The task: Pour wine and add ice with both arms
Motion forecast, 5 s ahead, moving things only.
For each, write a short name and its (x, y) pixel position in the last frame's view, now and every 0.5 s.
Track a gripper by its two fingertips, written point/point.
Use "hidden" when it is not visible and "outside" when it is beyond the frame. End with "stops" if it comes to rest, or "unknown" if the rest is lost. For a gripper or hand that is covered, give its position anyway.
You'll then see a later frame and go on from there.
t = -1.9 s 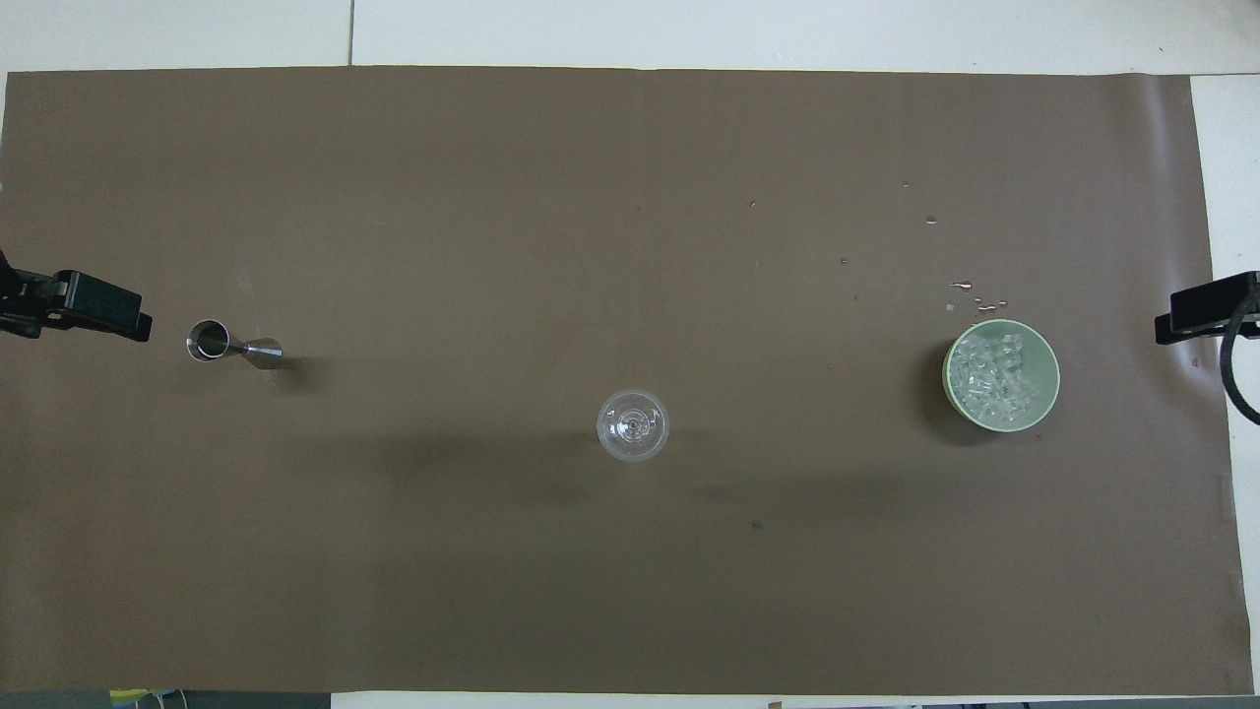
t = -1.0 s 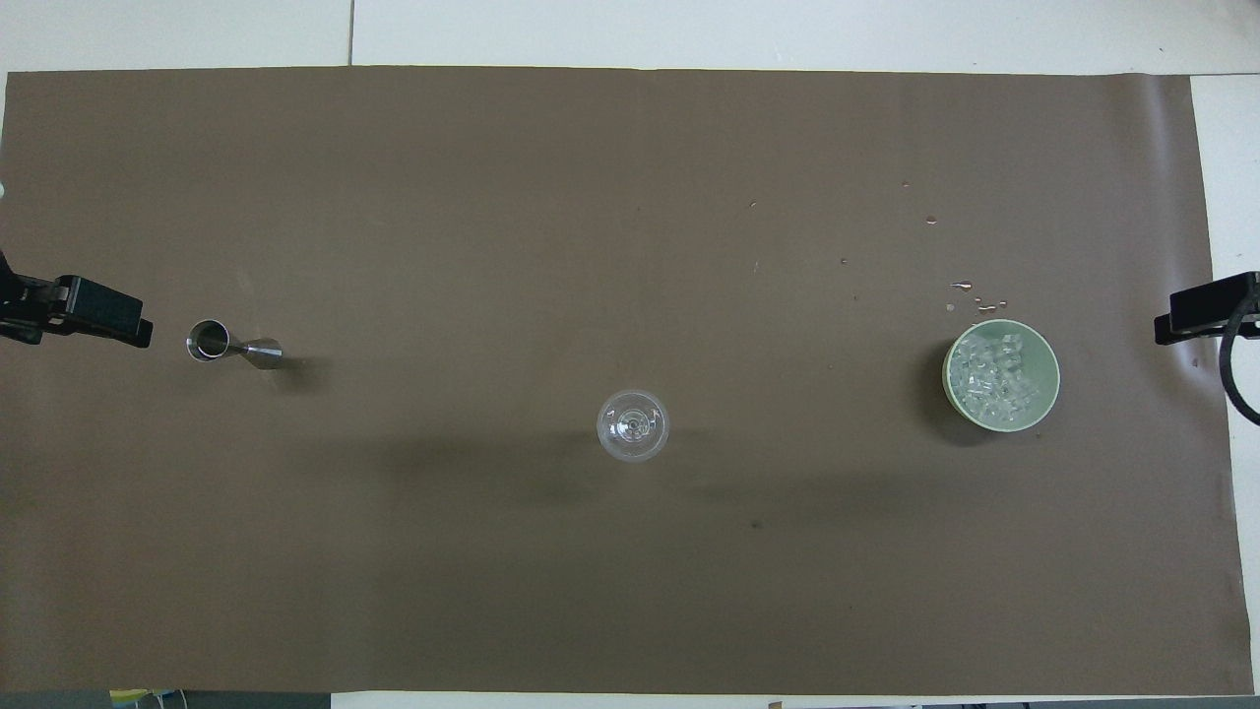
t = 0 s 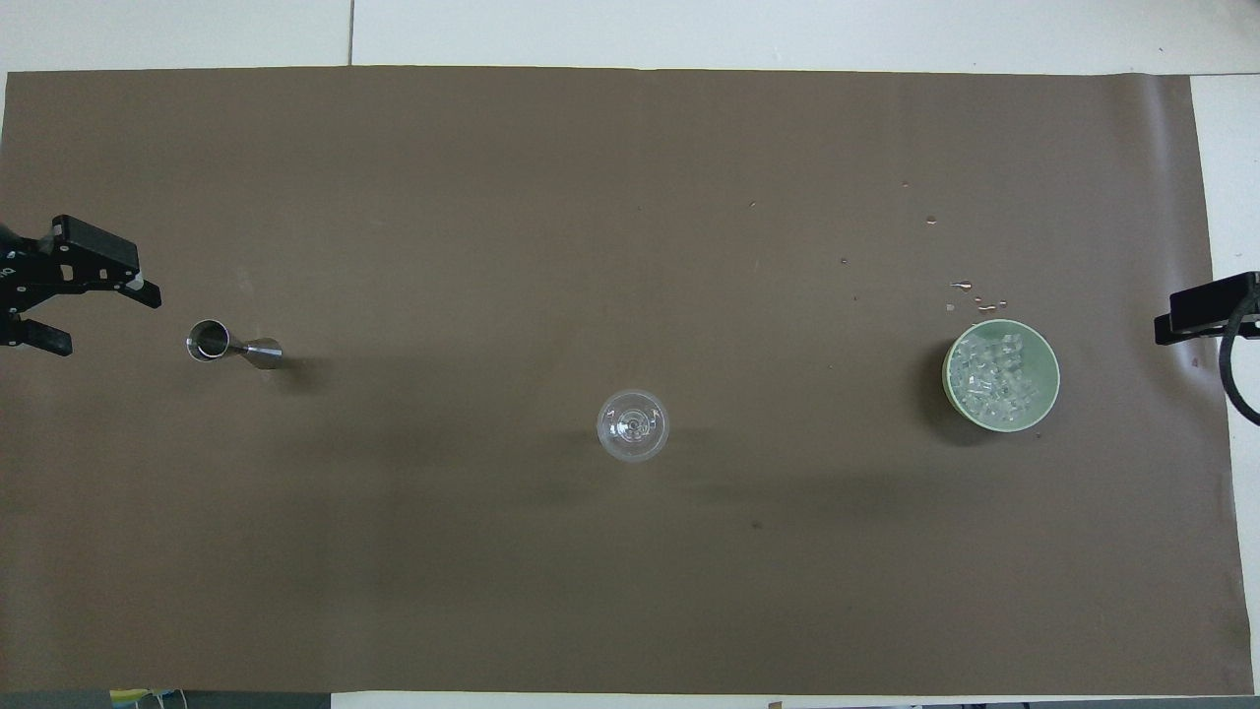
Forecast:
steel jigger: (232, 347) (232, 347) (232, 347) (232, 347) (232, 347) (232, 347) (232, 347) (232, 347) (232, 345) (230, 335) (260, 327)
robot's left gripper: (152, 299)/(68, 344) (118, 260)/(77, 339) (128, 282)/(112, 358) (166, 319)/(172, 387) (208, 321)/(222, 388) (227, 302)/(248, 366) (232, 319)/(254, 383) (230, 314)/(254, 377) (249, 332)/(257, 352) (241, 324)/(246, 340) (287, 322)/(289, 342)

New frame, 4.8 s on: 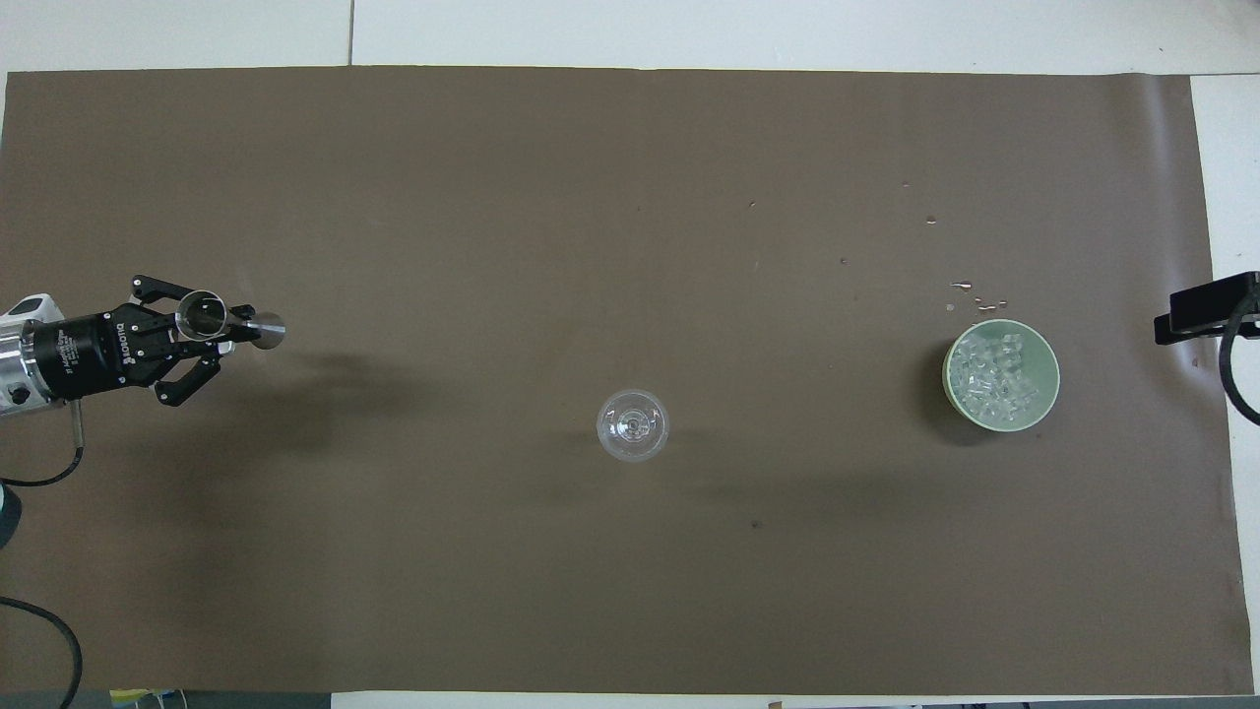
steel jigger: (226, 321) (333, 339) (474, 358) (553, 406) (577, 413) (596, 415) (600, 419) (609, 423) (614, 420) hidden hidden
robot's left gripper: (255, 311)/(259, 329) (355, 332)/(356, 353) (494, 351)/(492, 372) (552, 391)/(549, 411) (561, 398)/(557, 417) (573, 396)/(568, 415) (564, 391)/(558, 410) (573, 397)/(565, 415) (575, 398)/(566, 416) (583, 397)/(572, 414) (562, 379)/(552, 397)
robot's right gripper: outside/(1165, 331) outside/(1159, 335) (1154, 359)/(1064, 355) (1068, 374)/(1003, 373) (1042, 371)/(991, 373) (1015, 367)/(975, 371) (1007, 387)/(970, 390) stops

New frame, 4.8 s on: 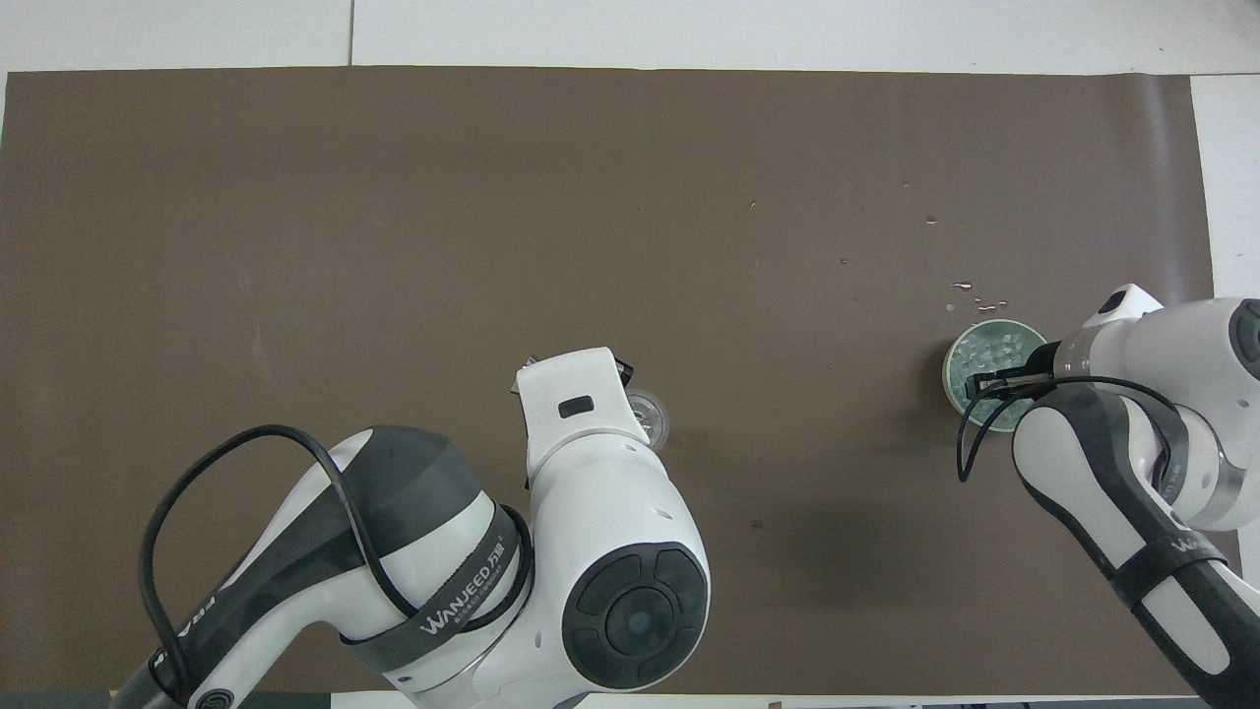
steel jigger: hidden (583, 399) (499, 341) (366, 292) (255, 280) (220, 291) (212, 304) (220, 319) stops
robot's left gripper: (575, 387)/(565, 405) (542, 374)/(536, 393) (482, 328)/(477, 348) (359, 265)/(361, 285) (270, 278)/(273, 295) (234, 273)/(238, 288) (232, 295)/(237, 310) (236, 306)/(244, 328) (198, 298)/(213, 368) (149, 292)/(135, 364) (120, 265)/(73, 321)
robot's right gripper: (1001, 387)/(972, 389) (1000, 387)/(974, 389) (995, 386)/(979, 387) (1021, 344)/(1003, 345) (778, 343)/(756, 341) (630, 386)/(609, 383) (640, 420)/(619, 418) (655, 434)/(625, 430) (668, 438)/(605, 429) (792, 364)/(707, 339) (1025, 315)/(935, 292)

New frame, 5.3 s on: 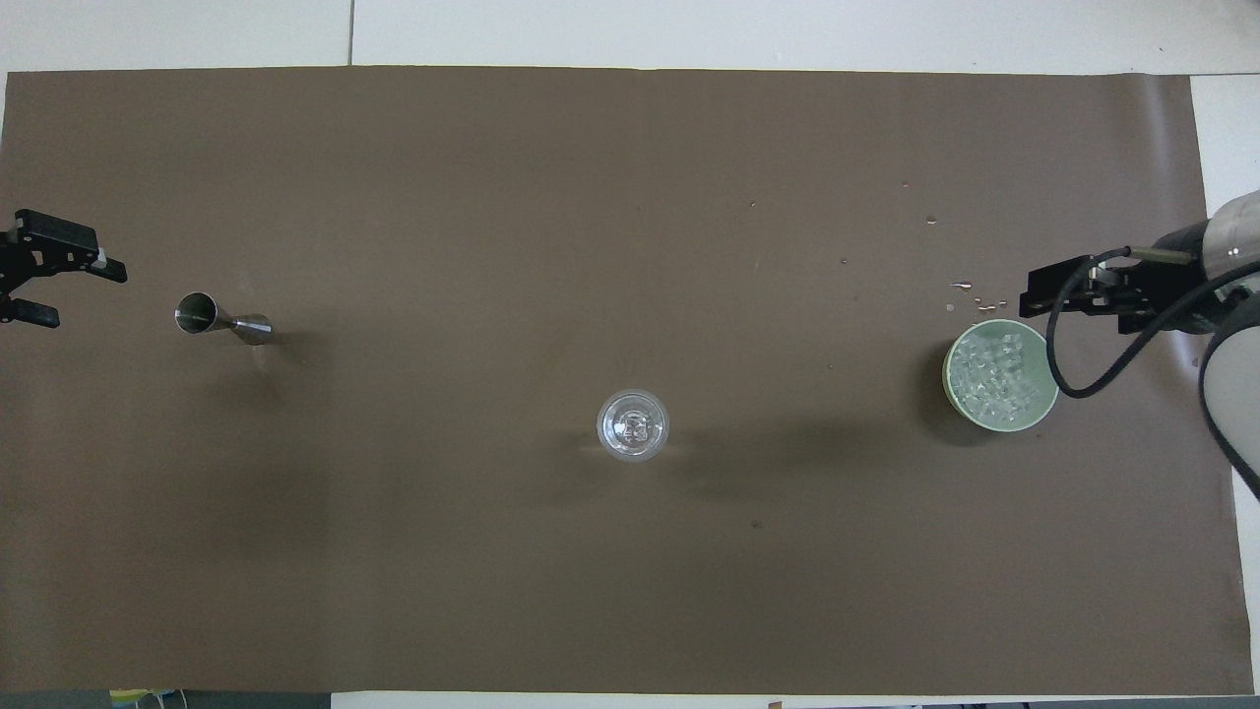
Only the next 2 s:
robot's left gripper: (123, 274)/(57, 314) (168, 268)/(78, 284) (161, 294)/(63, 304) (123, 322)/(17, 327) (127, 326)/(22, 331)
robot's right gripper: (1128, 321)/(1034, 307) (1246, 337)/(1139, 327) outside/(1178, 340) stops

